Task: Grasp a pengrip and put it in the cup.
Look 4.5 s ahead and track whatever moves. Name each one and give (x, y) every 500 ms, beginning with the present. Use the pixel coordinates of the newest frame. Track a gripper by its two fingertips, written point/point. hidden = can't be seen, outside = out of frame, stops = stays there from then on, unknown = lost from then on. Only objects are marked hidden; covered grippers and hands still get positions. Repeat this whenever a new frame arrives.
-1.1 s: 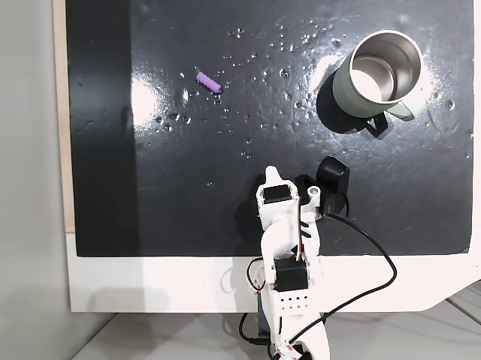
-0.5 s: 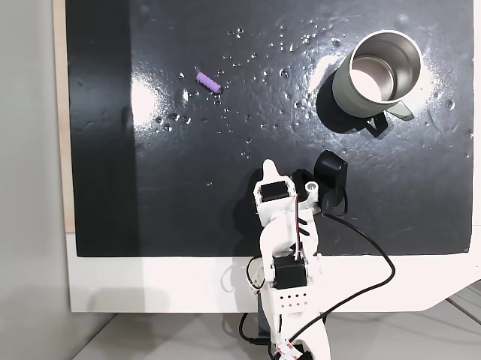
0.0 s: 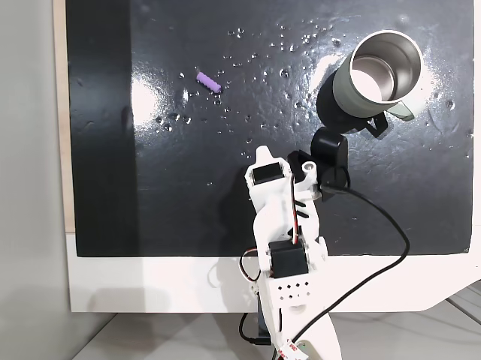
purple pen grip: (208, 83) (208, 83) hidden hidden hidden hidden hidden hidden hidden (377, 71)
gripper: (266, 144)/(266, 144) (217, 102)/(217, 102) (206, 93)/(206, 88) (203, 87)/(207, 65) (210, 90)/(215, 70) (214, 93)/(214, 92) (245, 75)/(245, 74) (358, 74)/(359, 72) (405, 65)/(406, 64) (405, 66)/(421, 13)

